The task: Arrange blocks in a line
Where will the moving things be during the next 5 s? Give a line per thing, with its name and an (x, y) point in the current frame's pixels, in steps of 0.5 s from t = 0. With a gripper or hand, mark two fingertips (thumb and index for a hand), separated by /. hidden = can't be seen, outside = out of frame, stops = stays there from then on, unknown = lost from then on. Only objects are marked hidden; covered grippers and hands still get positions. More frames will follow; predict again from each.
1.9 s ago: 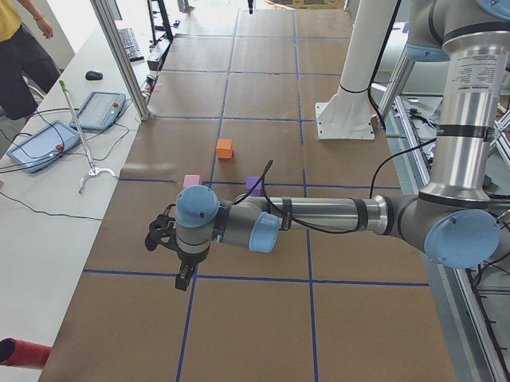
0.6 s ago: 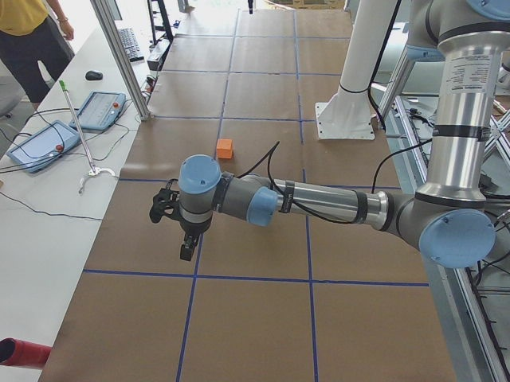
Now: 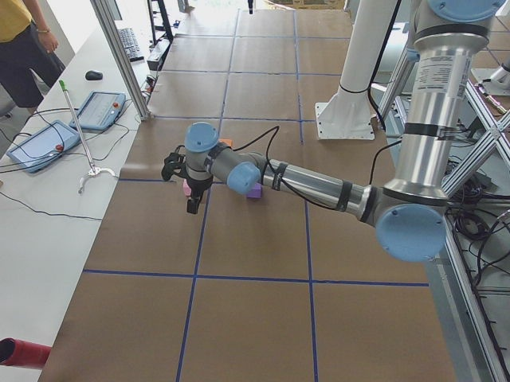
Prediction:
orange block: (225, 149) (225, 149) (225, 149) (225, 149) (225, 149) (225, 149) (222, 149) (216, 150) (210, 152) (209, 169) (210, 193)
left gripper: (192, 213)/(194, 208) (205, 176)/(207, 172) (216, 151)/(218, 146) (223, 151)/(224, 145) (222, 154)/(224, 147) (222, 155)/(224, 148) (220, 155)/(222, 149) (214, 156)/(216, 150) (208, 157)/(210, 150) (207, 174)/(209, 167) (209, 199)/(211, 192)
person's hand: (46, 49)/(50, 53) (28, 65)/(28, 69) (16, 76)/(13, 80) outside outside outside (18, 135)/(13, 142) outside outside outside (6, 78)/(3, 84)

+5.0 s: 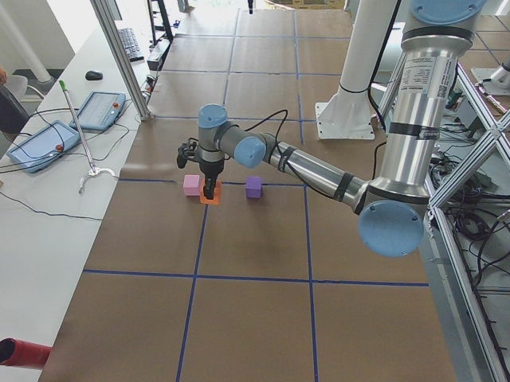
orange block: (210, 193) (212, 188) (215, 184) (218, 184) (222, 184) (225, 184) stops
left gripper: (209, 199)/(211, 192) (210, 194)/(213, 187) (212, 190)/(215, 183) (216, 190)/(218, 183) (219, 190)/(222, 183) (222, 190)/(224, 183) (222, 192)/(224, 184) (220, 194)/(223, 185) (217, 192)/(218, 184) (206, 192)/(208, 184) (196, 192)/(198, 185)
person's hand: (6, 78)/(3, 84) outside outside outside outside outside (13, 77)/(19, 79) (11, 83)/(16, 85) outside outside outside

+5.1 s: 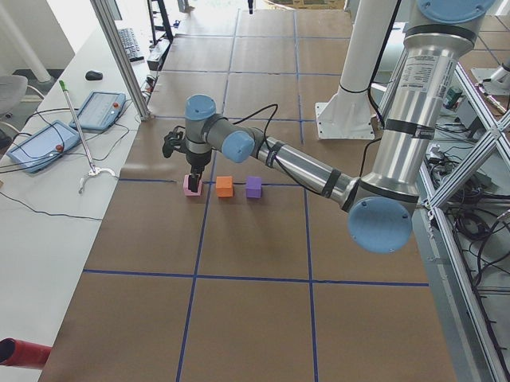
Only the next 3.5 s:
left gripper: (193, 192)/(195, 185) (176, 244)/(179, 236) (179, 265)/(182, 256) (186, 281)/(188, 273) (190, 292)/(192, 284) stops

